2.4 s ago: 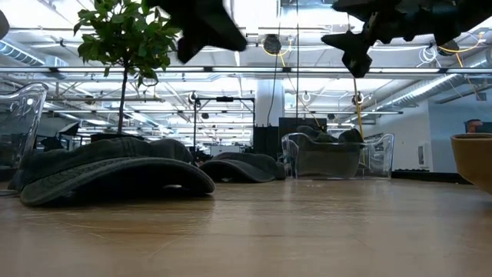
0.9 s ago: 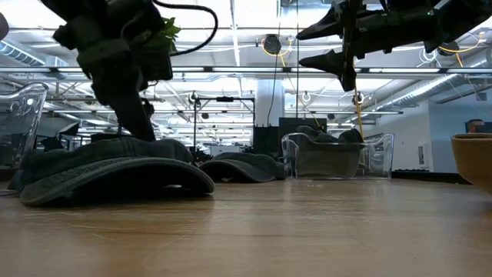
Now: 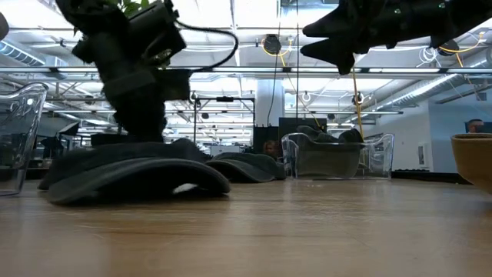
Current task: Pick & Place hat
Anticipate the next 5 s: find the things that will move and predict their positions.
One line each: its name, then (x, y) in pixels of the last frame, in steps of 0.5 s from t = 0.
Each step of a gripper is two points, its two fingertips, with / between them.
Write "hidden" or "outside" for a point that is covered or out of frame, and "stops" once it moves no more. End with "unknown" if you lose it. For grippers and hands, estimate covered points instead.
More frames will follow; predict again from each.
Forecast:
dark charcoal baseball cap: (133, 171) (210, 120) (243, 100) (246, 88) (248, 61) (263, 62) (299, 77) (335, 70) (333, 71) (325, 112) (328, 133)
robot's left gripper: (166, 166)/(166, 166) (223, 78)/(223, 78) (242, 38)/(242, 38) (247, 60)/(247, 60) (259, 19)/(259, 18) (259, 24)/(260, 21) (242, 44)/(247, 32) (205, 20)/(204, 10) (204, 3)/(204, 3) (206, 4)/(206, 3) outside
robot's right gripper: (302, 33)/(300, 51) (319, 27)/(316, 41) (298, 2)/(296, 17) (266, 20)/(258, 31) (258, 45)/(250, 56) (253, 50)/(252, 52) (283, 78)/(283, 78) (350, 80)/(350, 81) (327, 54)/(327, 53) (322, 96)/(322, 95) (327, 134)/(326, 134)

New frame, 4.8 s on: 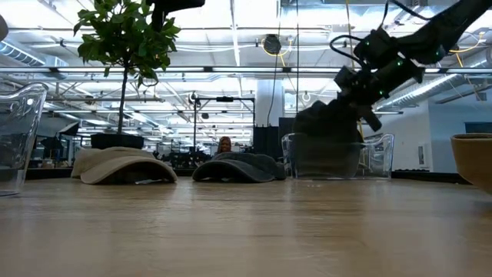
dark charcoal baseball cap: (327, 129) (330, 138) stops
beige baseball cap: (123, 165) (123, 165) (123, 165) (123, 165) (123, 165) (123, 165) (123, 165) (123, 165) (123, 165) (123, 165) (134, 166)
robot's left gripper: (206, 1)/outside outside outside outside (207, 0)/outside (197, 31)/(198, 11) (120, 99)/(133, 90) (82, 110)/(101, 107) (49, 135)/(70, 136) (56, 152)/(82, 155) (78, 163)/(104, 163)
robot's right gripper: (323, 121)/(323, 121) (329, 135)/(328, 133) (333, 133)/(334, 125) (341, 105)/(354, 95) (329, 28)/(333, 50) (305, 16)/(305, 17) (286, 31)/(286, 31) (283, 28)/(283, 28) (283, 31)/(283, 31) stops

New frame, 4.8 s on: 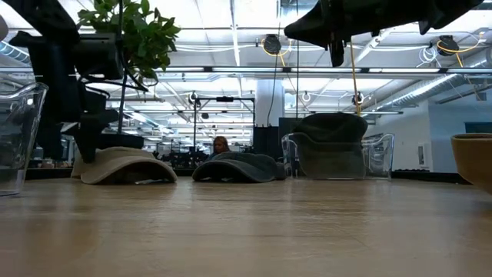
beige baseball cap: (123, 165) (152, 166) (173, 161) (189, 151) (188, 93) (185, 63) (183, 23) (121, 29) (60, 36) (39, 44) (28, 52)
dark gray baseball cap: (239, 168) (246, 167) stops
robot's left gripper: (62, 162)/(90, 164) (96, 173)/(119, 168) (131, 161)/(139, 156) (155, 138)/(155, 137) (161, 66)/(161, 66) (158, 21)/(158, 21) outside outside outside outside outside
robot's right gripper: (284, 33)/(284, 33) (284, 33)/(284, 33) (284, 33)/(284, 33) (285, 39)/(285, 39) (289, 56)/(289, 56) (318, 70)/(318, 70) (363, 64)/(363, 64) (362, 41)/(362, 41) (335, 7)/(335, 7) (307, 0)/(307, 0) outside

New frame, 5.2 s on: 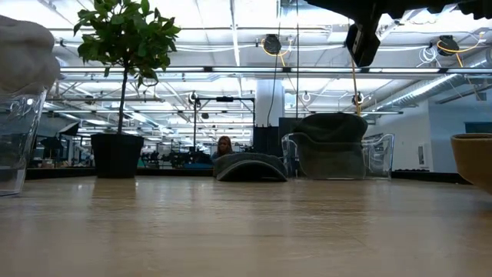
beige baseball cap: (23, 55) (17, 40) (6, 25) (5, 20) (11, 26) stops
robot's left gripper: outside outside outside outside outside outside outside outside (233, 49)/(233, 49) (183, 34)/(183, 34) (161, 57)/(160, 56)
robot's right gripper: outside (305, 3)/(305, 3) (305, 3)/(305, 3) outside outside (302, 0)/(302, 0) (298, 18)/(298, 18) (292, 29)/(292, 29) (321, 55)/(321, 55) (299, 31)/(299, 31) (415, 18)/(415, 18)

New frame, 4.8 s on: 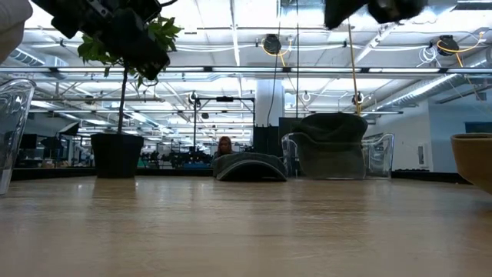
tan baseball cap: (478, 162) (478, 162) (479, 163) (468, 158) (409, 128) (350, 97) (327, 51) (306, 18) (298, 5) (293, 1) (283, 1)
robot's left gripper: (163, 57)/(163, 56) (161, 57)/(160, 56) (159, 55)/(158, 54) (160, 55)/(158, 54) (160, 55)/(159, 54) (184, 42)/(184, 41) (207, 12)/(207, 11) (229, 13)/(229, 12) (252, 1)/outside outside outside
robot's right gripper: (331, 32)/(331, 32) outside outside outside outside (326, 68)/(326, 68) (310, 16)/(310, 16) outside outside outside outside

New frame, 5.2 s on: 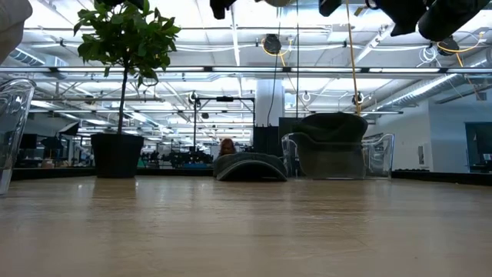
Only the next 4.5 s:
tan baseball cap: (278, 2) (264, 8) (277, 11) (294, 15) (254, 8) hidden hidden hidden hidden (106, 3)
robot's right gripper: outside outside outside outside outside/(293, 1) (298, 74)/(299, 85) (321, 92)/(320, 92) (325, 89)/(325, 89) (316, 75)/(316, 75) (307, 63)/(307, 63)

